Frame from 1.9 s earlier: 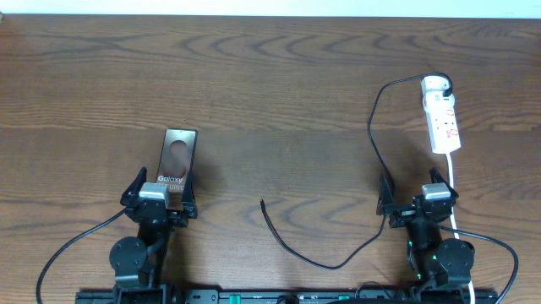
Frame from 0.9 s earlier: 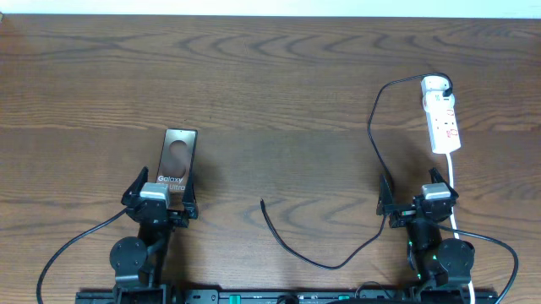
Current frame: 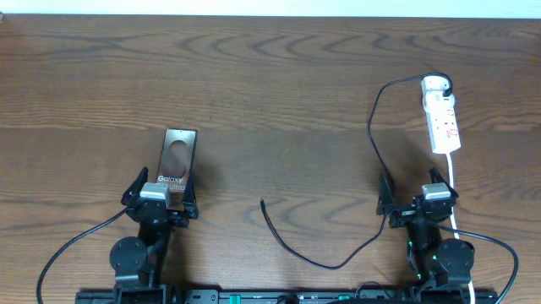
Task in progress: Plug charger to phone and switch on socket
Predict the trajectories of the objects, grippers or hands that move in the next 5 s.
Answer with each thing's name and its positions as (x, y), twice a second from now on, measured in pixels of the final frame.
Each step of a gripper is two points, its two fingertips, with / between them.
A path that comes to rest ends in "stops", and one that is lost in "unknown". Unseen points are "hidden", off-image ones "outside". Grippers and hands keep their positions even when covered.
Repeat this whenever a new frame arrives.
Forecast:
robot's left gripper: (151, 170)/(191, 175) (151, 170)/(191, 175) (150, 168)/(191, 173) (112, 136)/(158, 131) (133, 123)/(173, 118) (148, 143)/(184, 140) (157, 144)/(191, 144) (161, 157)/(194, 158) (161, 150)/(194, 151) (163, 159)/(195, 160) (164, 160)/(195, 162)

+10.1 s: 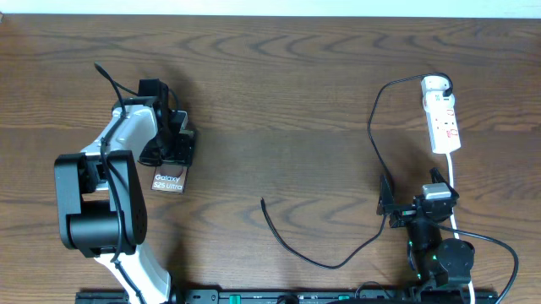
Galaxy smartphone: (173, 160) (175, 158) (192, 139) (210, 120) (213, 115) (214, 115) (212, 114) (205, 120) (205, 125) (209, 127) (213, 128)
robot's left gripper: (163, 160)/(189, 163) (164, 157)/(191, 158) (176, 131)/(202, 123) (211, 128)/(213, 96) (217, 128)/(214, 93) (217, 128)/(213, 93) (214, 128)/(211, 94) (205, 133)/(206, 101) (199, 137)/(202, 106) (198, 139)/(203, 108) (203, 139)/(207, 109)
robot's right gripper: (383, 175)/(430, 170) (383, 175)/(430, 170) (383, 175)/(430, 170) (383, 175)/(430, 170) (383, 175)/(430, 170) (383, 175)/(430, 170) (395, 163)/(445, 158) (338, 82)/(361, 57) (261, 90)/(266, 93) (224, 114)/(235, 117) (216, 129)/(229, 128)

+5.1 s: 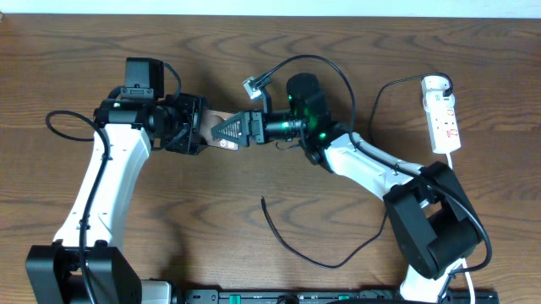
Galaxy smartphone: (213, 128) (215, 128) (217, 128) (220, 129) (219, 129) (220, 128) (231, 115) (266, 81) (275, 65) (237, 78) (227, 89)
robot's left gripper: (204, 140)/(209, 109) (207, 140)/(210, 109) (208, 140)/(210, 109) (212, 141)/(215, 111) (211, 141)/(215, 111) (211, 142)/(215, 109) (221, 136)/(227, 97) (201, 97)/(214, 66) (204, 79)/(209, 51) (208, 87)/(205, 54) (206, 79)/(203, 61)
robot's right gripper: (214, 131)/(227, 130) (211, 134)/(222, 134) (213, 129)/(222, 132) (214, 129)/(221, 131) (216, 130)/(217, 131) (217, 130)/(217, 130) (234, 115)/(234, 115) (294, 75)/(294, 76) (278, 61)/(278, 61) (243, 81)/(243, 81) (229, 91)/(230, 92)

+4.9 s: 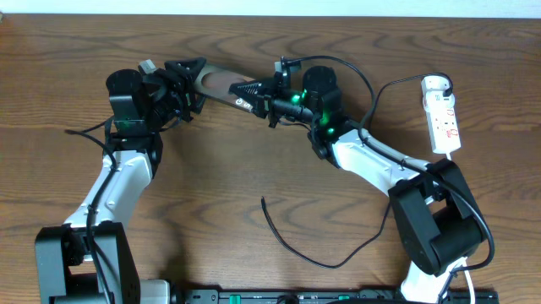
Galaxy smartphone: (228, 88) (225, 88) (223, 86) (223, 87) (188, 74) (108, 93) (112, 96) (115, 99) (118, 102) stops
robot's left gripper: (206, 80)/(203, 60) (205, 73)/(203, 60) (204, 69)/(204, 67) (205, 69)/(204, 67) (164, 55)/(164, 54) (87, 72)/(86, 71) (91, 75)/(90, 74) (93, 77)/(92, 76) (96, 78)/(95, 77) (99, 81)/(98, 80) (99, 81)/(98, 80)
robot's right gripper: (231, 90)/(231, 90) (227, 91)/(227, 92) (227, 90)/(227, 90) (224, 81)/(228, 103) (224, 83)/(234, 104) (238, 119)/(258, 135) (261, 199)/(298, 201) (260, 209)/(298, 200) (257, 220)/(294, 208) (256, 219)/(283, 207) (263, 214)/(278, 207)

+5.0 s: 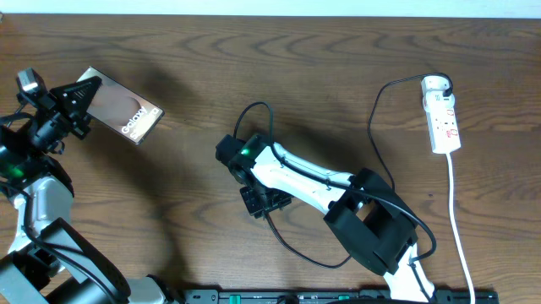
Galaxy smartphone: (119, 105) (119, 105) (120, 107) (121, 107) (121, 107) (139, 102) (150, 98) stops
black charger cable: (391, 198) (391, 198) (383, 197) (370, 195) (358, 190) (353, 183) (349, 180) (347, 178) (346, 176) (343, 174) (341, 174)
robot's left gripper: (99, 81)/(98, 80) (99, 81)/(98, 80) (100, 82)/(100, 81) (101, 82)/(100, 82) (101, 82)/(100, 81) (121, 73)/(121, 73) (137, 69)/(136, 69) stops
robot's right gripper: (263, 214)/(278, 207) (265, 212)/(277, 207) (270, 209)/(270, 209) (232, 209)/(232, 209) (215, 207)/(215, 207) (217, 169)/(217, 169) (207, 156)/(207, 156) (207, 156)/(207, 156) (204, 150)/(204, 150) (201, 152)/(201, 152) (198, 155)/(198, 155)

